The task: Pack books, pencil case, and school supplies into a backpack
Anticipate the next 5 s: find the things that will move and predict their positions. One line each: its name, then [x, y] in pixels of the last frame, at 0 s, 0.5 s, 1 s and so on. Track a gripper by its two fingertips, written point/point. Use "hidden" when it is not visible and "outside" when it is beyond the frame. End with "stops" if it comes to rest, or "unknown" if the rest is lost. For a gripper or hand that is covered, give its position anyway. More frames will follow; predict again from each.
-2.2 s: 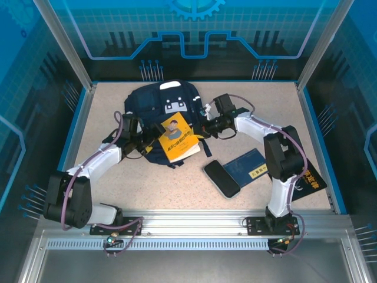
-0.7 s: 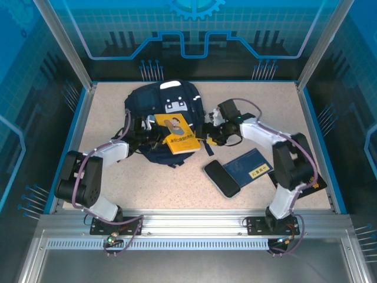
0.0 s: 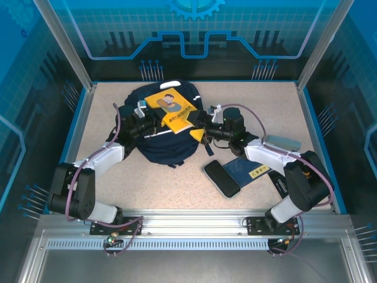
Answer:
yellow book: [171, 110] [171, 106] [192, 111] [214, 116] [233, 120] [232, 124] [231, 126] [231, 126] [230, 126] [221, 125] [198, 121]
left gripper: [167, 114]/[166, 117] [164, 110]/[165, 119] [173, 121]/[172, 127] [181, 132]/[179, 136] [186, 140]/[183, 144] [186, 141]/[182, 145] [187, 141]/[183, 145] [188, 141]/[184, 144] [186, 134]/[184, 136] [183, 120]/[180, 122] [181, 117]/[178, 120]
right gripper: [187, 119]/[190, 132] [184, 114]/[186, 123] [202, 118]/[203, 125] [219, 123]/[220, 127] [234, 127]/[236, 130] [234, 130]/[235, 133] [234, 132]/[235, 135] [235, 132]/[236, 135] [234, 133]/[236, 136] [228, 132]/[229, 135] [206, 125]/[207, 128]

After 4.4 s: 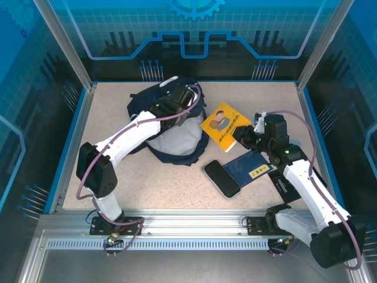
yellow book: [226, 126] [203, 121] [179, 117] hidden hidden [167, 112] hidden hidden hidden hidden hidden
navy backpack: [168, 120] [169, 120] [170, 119] [168, 118] [166, 118] [163, 120] [161, 122] [159, 123] stops
blue book with yellow label: [247, 168] [247, 168] [247, 168] [247, 168] [247, 168] [247, 168] [245, 165] [243, 163] [233, 151] [223, 140] [224, 142]
left gripper: [183, 120]/[181, 123] [181, 118]/[179, 120] [179, 115]/[177, 118] [176, 113]/[174, 116] [172, 114]/[169, 116] [169, 120]/[167, 123] [171, 122]/[170, 126] [174, 125]/[173, 129] [182, 126]/[181, 131] [198, 129]/[197, 133] [207, 127]/[206, 131]
right gripper: [232, 133]/[233, 136] [210, 127]/[211, 130] [188, 120]/[189, 123] [176, 118]/[178, 121] [175, 119]/[177, 124] [188, 124]/[195, 130] [206, 135]/[220, 144] [223, 146]/[245, 159] [220, 141]/[242, 154] [207, 137]/[226, 146] [208, 147]/[224, 154]

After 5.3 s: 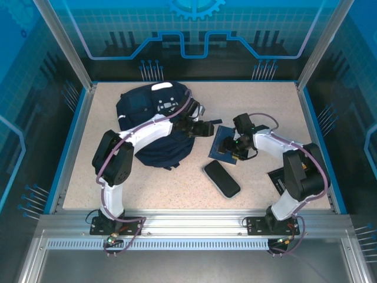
blue book with yellow label: [226, 145] [226, 145] [226, 145] [226, 145] [228, 140] [228, 133] [216, 127] [207, 124] [198, 116] [190, 103] [194, 98]
left gripper: [213, 129]/[213, 132] [220, 138]/[220, 141] [219, 141]/[218, 144] [219, 142]/[218, 145] [219, 137]/[218, 140] [216, 129]/[212, 134] [206, 122]/[191, 131] [205, 117]/[195, 127] [195, 112]/[192, 116] [187, 99]/[185, 102] [191, 96]/[189, 101]
right gripper: [219, 152]/[234, 158] [232, 147]/[244, 153] [232, 147]/[241, 153] [233, 145]/[237, 149] [235, 139]/[237, 143] [235, 133]/[236, 136] [224, 127]/[226, 130] [219, 125]/[222, 130] [220, 125]/[228, 136] [207, 121]/[213, 135] [203, 105]/[205, 119]

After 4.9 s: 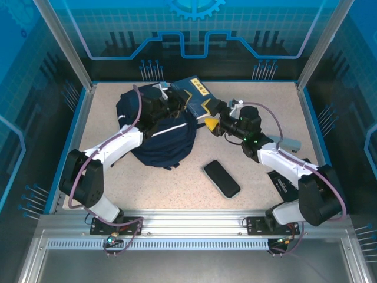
blue book with yellow label: [193, 98] [196, 100] [220, 104] [229, 110] [230, 116] [228, 116] [228, 117] [228, 117] [215, 125] [194, 131] [179, 124]
left gripper: [191, 95]/[190, 99] [191, 98]/[187, 110] [184, 113]/[183, 119] [182, 129]/[181, 133] [183, 143]/[180, 146] [180, 143]/[177, 146] [176, 141]/[173, 143] [172, 135]/[169, 137] [169, 128]/[166, 130] [168, 124]/[165, 126] [169, 124]/[166, 125]
right gripper: [202, 104]/[204, 120] [204, 107]/[207, 115] [225, 113]/[226, 118] [233, 118]/[234, 121] [234, 120]/[235, 123] [233, 121]/[234, 124] [233, 121]/[234, 124] [233, 121]/[234, 124] [222, 128]/[223, 131] [202, 133]/[204, 136] [184, 128]/[186, 131]

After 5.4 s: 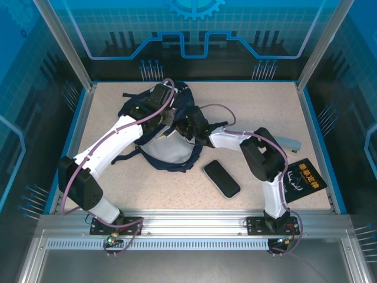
black book with orange title: [297, 180] [297, 180] [297, 180] [297, 180] [295, 179] [285, 172] [274, 165] [248, 158] [243, 157] [247, 157] [251, 156]
light blue stapler: [283, 144] [283, 144] hidden hidden hidden hidden [282, 140] [278, 137] stops
left gripper: [169, 123]/[166, 124] [168, 121]/[165, 123] [171, 125]/[169, 128] [175, 129]/[173, 132] [178, 131]/[177, 136] [180, 131]/[179, 135] [182, 130]/[181, 134] [195, 127]/[194, 131] [217, 128]/[216, 132] [228, 134]/[227, 138] [237, 143]/[235, 147]
right gripper: [174, 125]/[176, 128] [169, 126]/[174, 133] [199, 134]/[207, 142] [229, 141]/[239, 151] [253, 148]/[266, 159] [249, 148]/[266, 163] [246, 149]/[266, 167] [222, 148]/[242, 162] [217, 158]/[231, 167] [229, 159]/[242, 171] [244, 159]/[259, 174]

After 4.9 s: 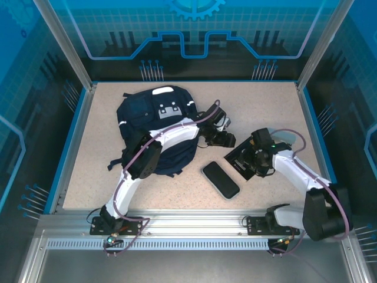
black book with orange title: [251, 156] [251, 156] [251, 156] [251, 156] [252, 155] [256, 154] [233, 134] [202, 124] [191, 124] [189, 124] [178, 112]
left gripper: [234, 140]/[233, 144] [239, 148]/[236, 152] [238, 152]/[236, 155] [238, 153]/[236, 156] [237, 147]/[235, 150] [235, 131]/[233, 136] [209, 121]/[206, 125] [194, 120]/[185, 131] [189, 122]/[182, 130] [185, 122]/[183, 125] [175, 112]/[173, 115]
right gripper: [240, 159]/[255, 173] [250, 159]/[264, 174] [253, 158]/[262, 170] [255, 157]/[261, 166] [257, 156]/[260, 161] [259, 153]/[260, 156] [238, 134]/[240, 137] [210, 124]/[212, 127] [200, 122]/[202, 125] [201, 121]/[207, 127] [197, 119]/[206, 130]

